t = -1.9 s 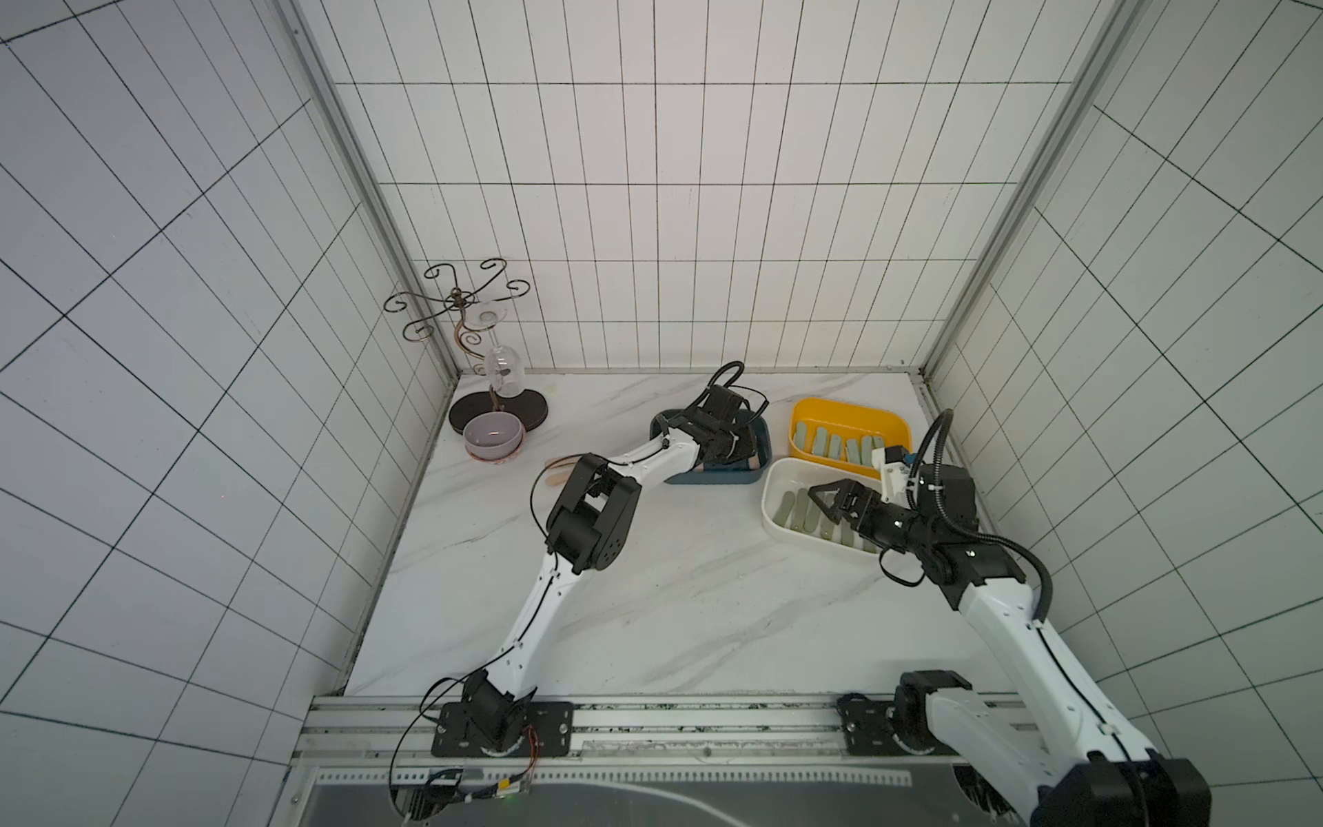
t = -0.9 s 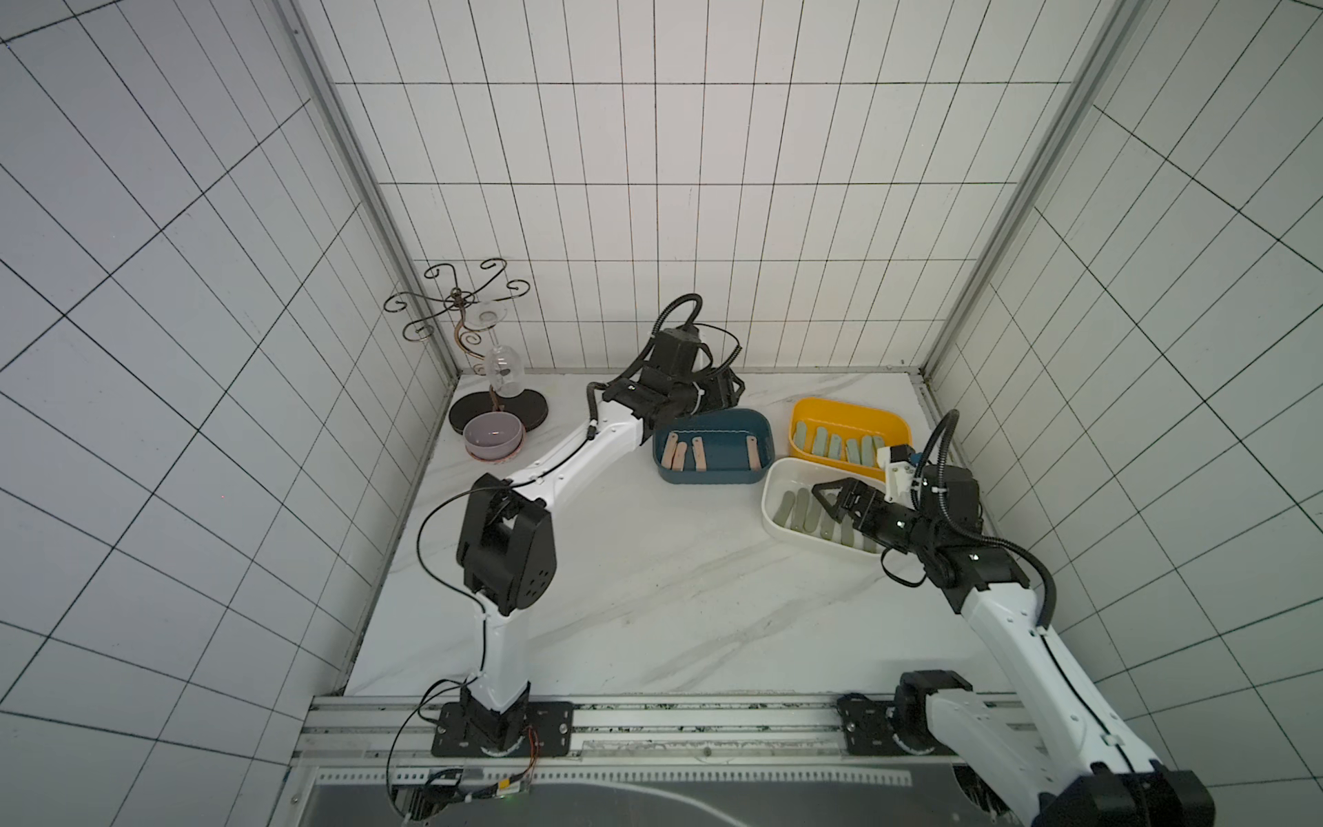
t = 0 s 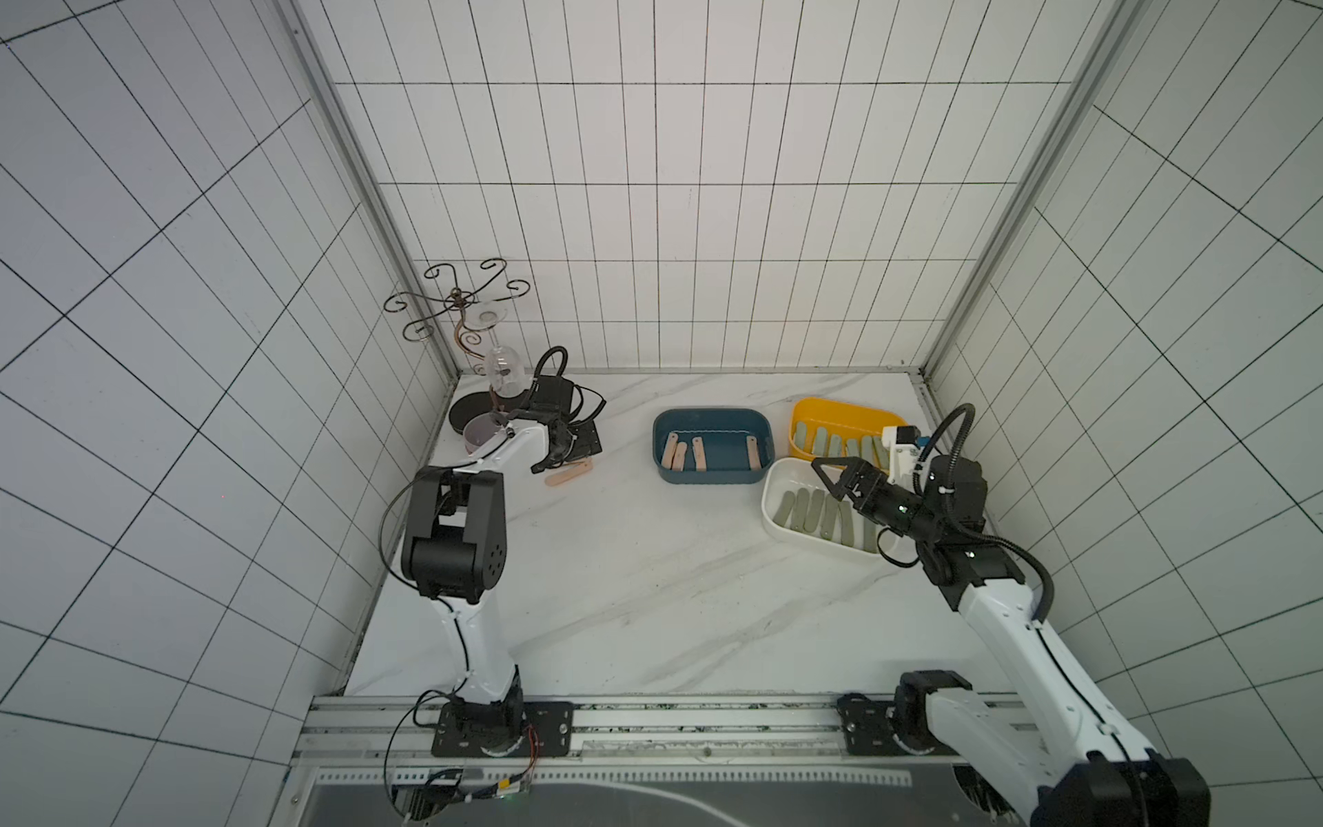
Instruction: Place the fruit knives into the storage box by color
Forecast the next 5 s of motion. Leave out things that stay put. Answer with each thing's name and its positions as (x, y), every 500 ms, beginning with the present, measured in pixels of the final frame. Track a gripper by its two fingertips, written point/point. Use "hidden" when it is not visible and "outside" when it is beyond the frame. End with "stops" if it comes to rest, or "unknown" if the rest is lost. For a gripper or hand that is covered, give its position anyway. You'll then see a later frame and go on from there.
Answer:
pink fruit knife: (568, 473) (568, 473) (574, 478) (586, 482) (587, 482) (588, 483) (588, 484) (591, 484) (619, 459) (703, 442) (733, 447)
robot's left gripper: (550, 457)/(593, 444) (545, 470)/(586, 455) (557, 472)/(597, 457) (582, 483)/(623, 471) (572, 491)/(603, 484) (581, 489)/(600, 484) (586, 487)/(595, 485) (589, 489)/(598, 487) (619, 458)/(627, 456) (708, 429)/(717, 428) (737, 447)/(745, 446)

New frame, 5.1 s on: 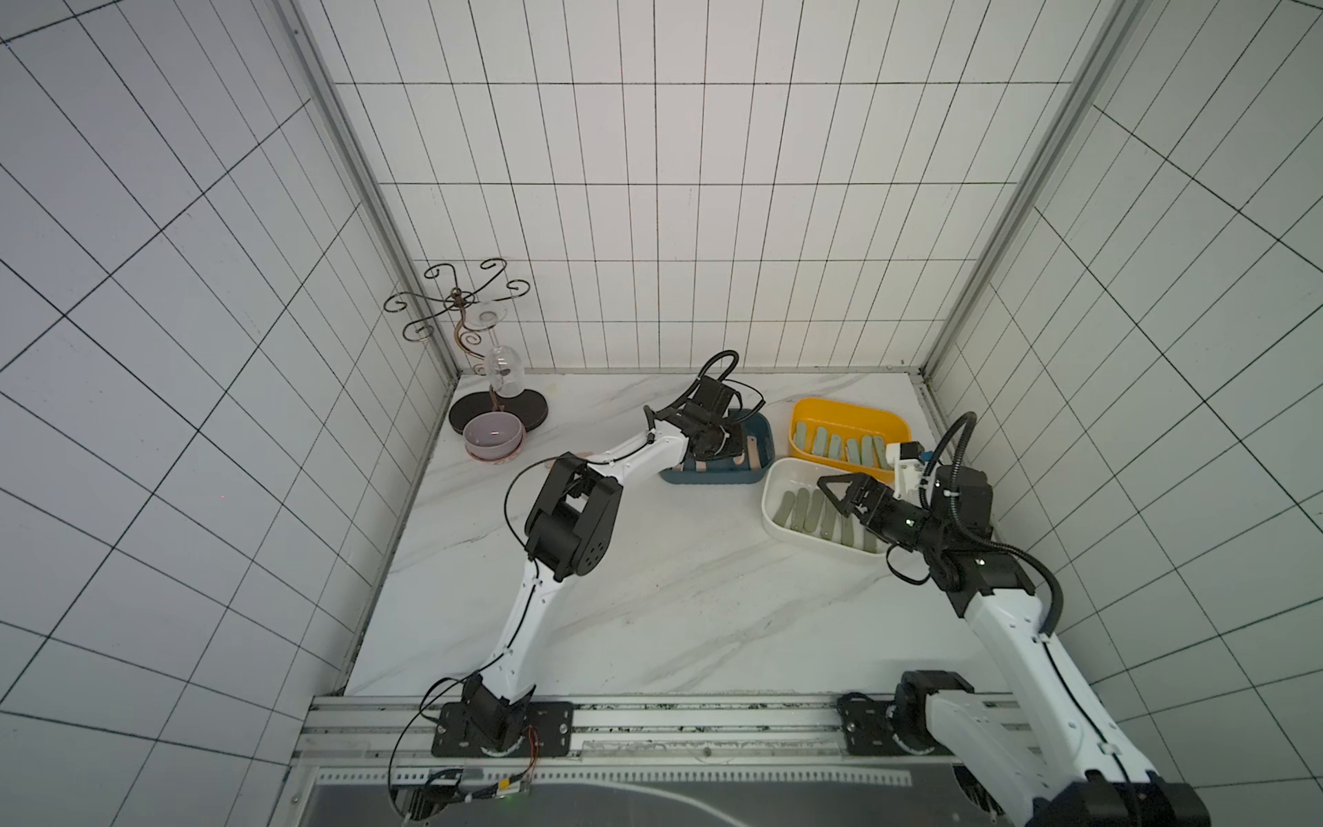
robot's left gripper: (740, 446)/(748, 445) (743, 450)/(751, 448) (739, 453)/(753, 450) (733, 428)/(759, 420) (589, 404)/(624, 386) (559, 444)/(598, 432) (554, 450)/(593, 439) (560, 465)/(599, 454) (571, 471)/(611, 461) (570, 473)/(598, 468) (579, 464)/(600, 463)

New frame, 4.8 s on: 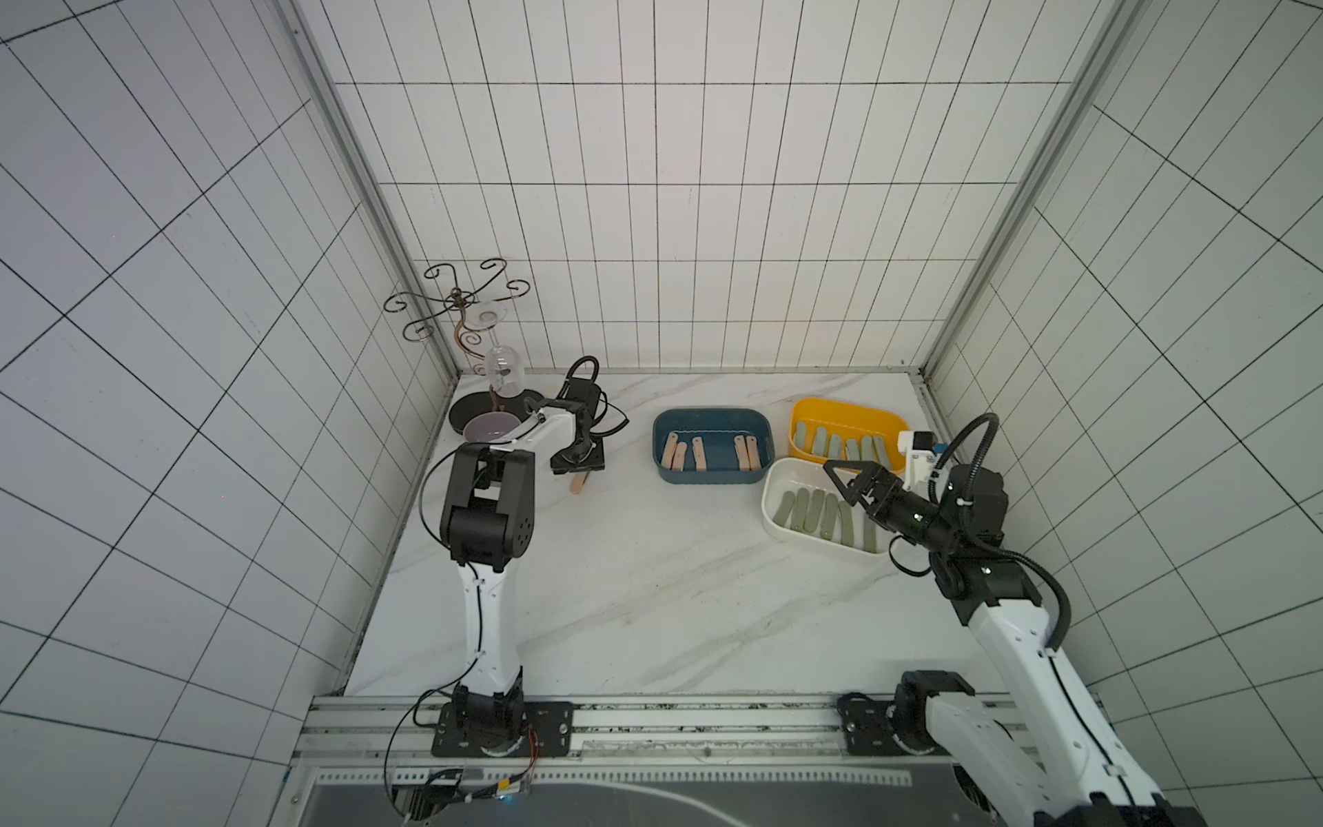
pink fruit knife: (583, 476) (583, 476) (581, 476) (583, 473) (587, 476) (612, 436) (678, 439) (721, 442) stops
robot's left gripper: (570, 469)/(596, 466) (578, 465)/(600, 464) (573, 476)/(594, 474) (580, 476)/(591, 474) (586, 477)/(595, 475) (613, 436)/(623, 434) (697, 417)/(707, 415) (725, 442)/(734, 439) (731, 444)/(740, 442) (724, 446)/(734, 443) (718, 446)/(738, 439)

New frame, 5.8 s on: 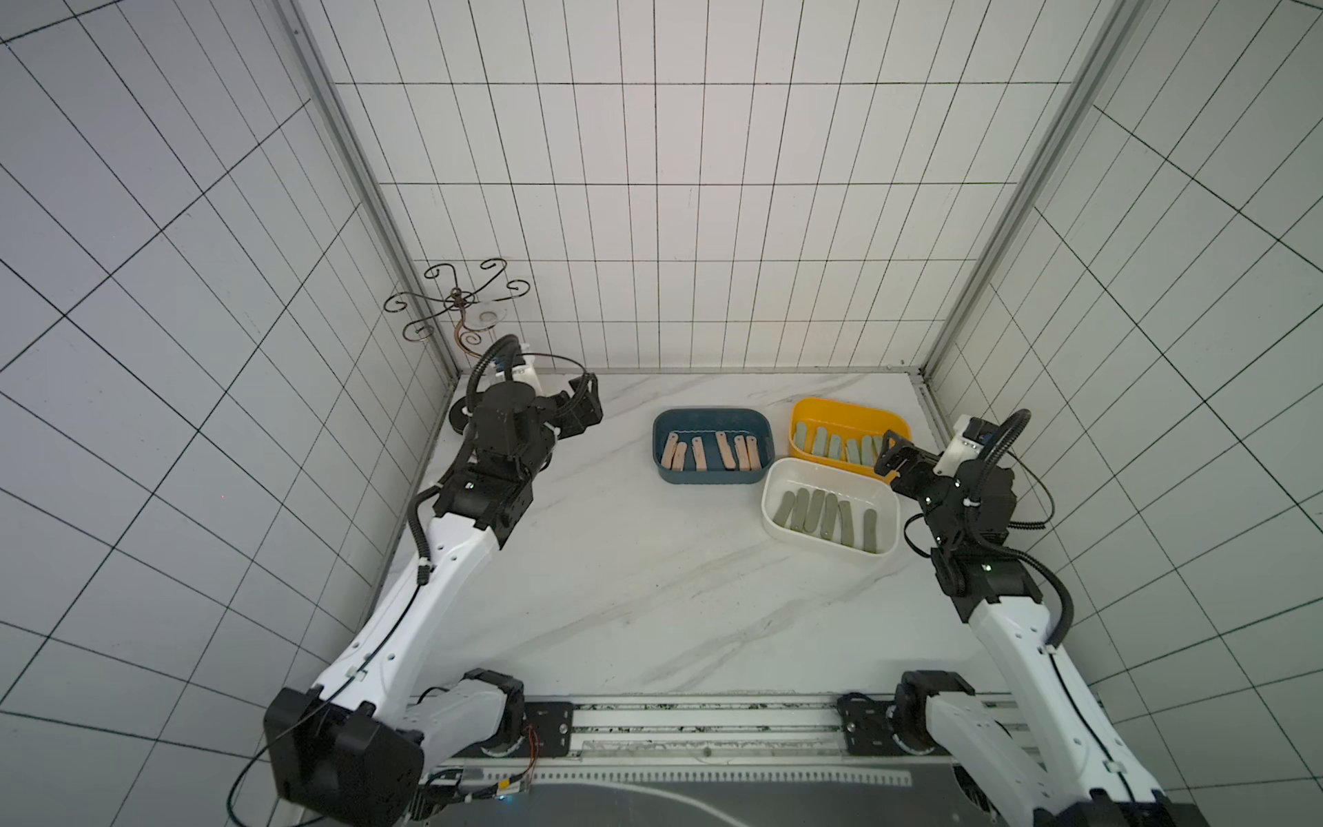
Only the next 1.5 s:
robot's left gripper: (549, 392)/(598, 377) (491, 475)/(543, 461) (493, 483)/(542, 470) (502, 474)/(552, 465)
robot's right gripper: (888, 433)/(939, 455) (892, 464)/(948, 482) (852, 491)/(907, 496) (862, 479)/(915, 487)

